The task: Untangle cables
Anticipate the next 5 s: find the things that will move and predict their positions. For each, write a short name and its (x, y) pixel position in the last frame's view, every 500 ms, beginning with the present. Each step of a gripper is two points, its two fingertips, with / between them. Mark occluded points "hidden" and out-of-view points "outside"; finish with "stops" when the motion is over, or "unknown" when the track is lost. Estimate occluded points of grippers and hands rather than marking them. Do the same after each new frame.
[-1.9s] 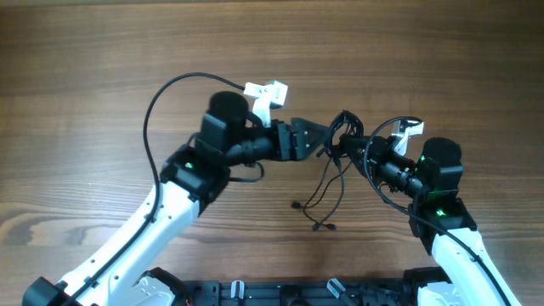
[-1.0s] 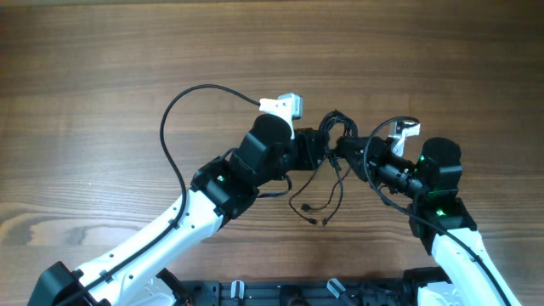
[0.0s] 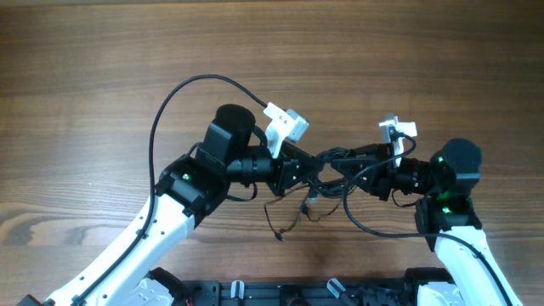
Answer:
black cable bundle: (325, 181) (326, 162) (327, 159) (329, 156) (331, 154) (332, 152) stops
robot's left gripper: (320, 165)/(321, 165) (289, 143)/(320, 142) (305, 169)/(329, 139) (299, 170)/(320, 145) (257, 145)/(273, 120) (304, 158)/(324, 132) (322, 163)/(336, 141) (323, 172)/(335, 156) (322, 153)/(323, 152) (308, 159)/(325, 143) (303, 151)/(325, 142)
robot's right gripper: (333, 162)/(334, 158) (336, 144)/(337, 144) (342, 137)/(342, 138) (342, 137)/(342, 137) (347, 140)/(347, 140) (345, 136)/(345, 137) (344, 137)/(344, 138) (344, 137)/(344, 138) (341, 140)/(341, 141) stops

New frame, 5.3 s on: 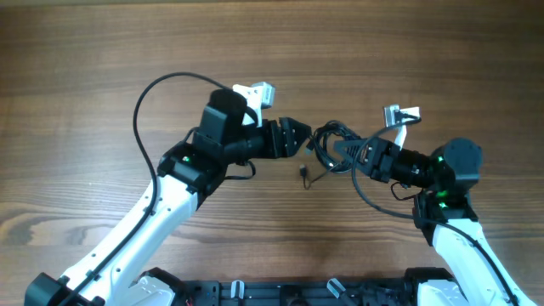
black cable bundle: (332, 149) (332, 160) (327, 171) (328, 177) (311, 158) (289, 132) (280, 115) (291, 112) (298, 111) (290, 107) (301, 132)
robot's left gripper: (285, 132)/(310, 132) (304, 139)/(325, 157) (307, 144)/(324, 170) (320, 165)/(322, 168) (313, 160)/(313, 160) (260, 118)/(261, 118) (266, 116)/(266, 116) (277, 108)/(277, 108) (290, 113)/(290, 113) (281, 107)/(281, 107) (290, 132)/(291, 132)
robot's right gripper: (335, 146)/(335, 146) (333, 161)/(333, 160) (332, 171)/(332, 171) (333, 175)/(332, 174) (334, 174)/(331, 165) (320, 157)/(328, 144) (293, 164)/(310, 148) (292, 161)/(305, 144) (294, 163)/(295, 160) (299, 174)/(299, 174) (330, 126)/(330, 126)

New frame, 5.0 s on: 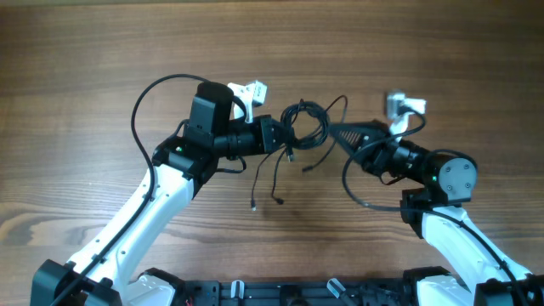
black cable bundle: (301, 132) (309, 156) (307, 157) (315, 144) (303, 133) (290, 104) (308, 108) (316, 111) (322, 113) (326, 115) (321, 105)
robot's left gripper: (290, 132)/(291, 132) (298, 158)/(298, 158) (295, 161)/(296, 161) (306, 146)/(306, 146) (293, 132)/(294, 131) (283, 105)/(283, 105) (299, 113)/(299, 113) (320, 117)/(320, 117) (320, 118)/(320, 117) (318, 119)/(318, 119) (311, 110)/(311, 110)
robot's right gripper: (330, 126)/(330, 126) (335, 116)/(335, 116) (331, 120)/(331, 120) (321, 134)/(325, 129) (327, 130)/(336, 117) (325, 144)/(337, 128) (301, 150)/(318, 121) (305, 124)/(328, 103) (315, 113)/(328, 102) (309, 120)/(320, 108) (325, 130)/(325, 130)

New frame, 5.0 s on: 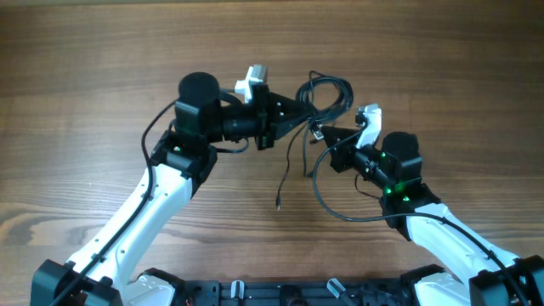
black cable bundle: (321, 105) (318, 136) (309, 164) (316, 176) (318, 160) (324, 139) (325, 131) (320, 135) (295, 132) (275, 132) (269, 160)
robot's left gripper: (311, 110)/(311, 110) (305, 138)/(305, 138) (290, 165)/(290, 165) (305, 181)/(305, 181) (295, 164)/(314, 172) (293, 153)/(318, 131) (305, 157)/(321, 138) (316, 141)/(317, 140) (273, 126)/(274, 126) (262, 119)/(263, 119) (253, 160)/(255, 160)
robot's right gripper: (325, 130)/(325, 130) (322, 128)/(351, 130) (352, 132)/(365, 123) (326, 176)/(324, 159) (321, 157)/(321, 157) (340, 120)/(340, 120) (336, 122)/(336, 122) (330, 128)/(330, 128) (321, 142)/(329, 147) (298, 153)/(305, 163) (298, 156)/(306, 148)

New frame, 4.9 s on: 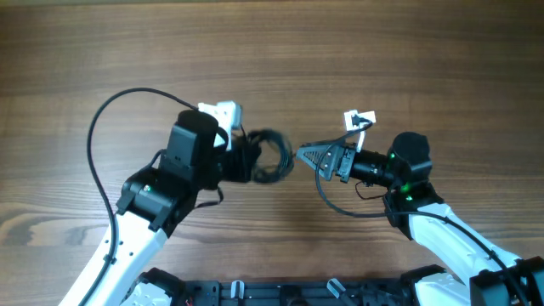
black cable bundle: (268, 155) (275, 180) (269, 178) (265, 177) (270, 182) (269, 182) (269, 182) (269, 181) (267, 179) (271, 163) (273, 151)
robot's left gripper: (255, 151)/(256, 151) (268, 172)/(269, 173) (269, 179)/(270, 180) (252, 167)/(253, 168) (265, 174)/(267, 176) (243, 163)/(244, 164) (258, 172)/(261, 173) (261, 168)/(265, 171) (262, 167)/(265, 170) (248, 155)/(269, 161) (240, 163)/(265, 154)
robot's right gripper: (298, 152)/(307, 146) (291, 172)/(296, 164) (289, 176)/(292, 168) (289, 164)/(298, 158) (279, 175)/(285, 169) (278, 170)/(289, 162) (280, 170)/(287, 164) (280, 173)/(285, 169) (282, 172)/(283, 171) (287, 157)/(287, 157) (287, 146)/(287, 146)

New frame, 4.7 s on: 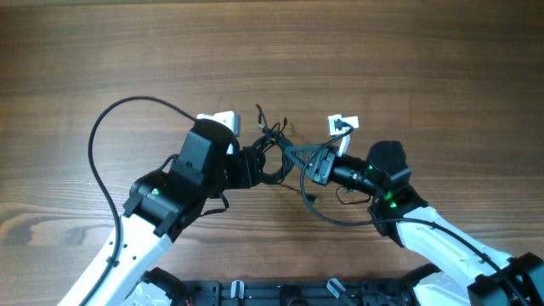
black cable bundle: (274, 153) (272, 150) (260, 139) (249, 127) (237, 113) (238, 112) (239, 114) (270, 126) (235, 135) (230, 133) (283, 138)
robot's left gripper: (240, 160)/(263, 158) (242, 163)/(267, 154) (258, 158)/(259, 157) (233, 131)/(233, 131) (240, 118)/(240, 117) (250, 123)/(250, 123) (253, 125)/(253, 125) (284, 142)/(284, 142) (236, 147)/(236, 147) (224, 149)/(225, 149) (276, 154)/(276, 153)
robot's right gripper: (287, 149)/(287, 149) (286, 146)/(286, 146) (283, 152)/(285, 151) (278, 172)/(294, 162) (257, 177)/(275, 146) (258, 159)/(264, 152) (249, 179)/(263, 154) (253, 172)/(257, 165) (257, 187)/(257, 187) (279, 166)/(279, 165) (301, 111)/(301, 111)

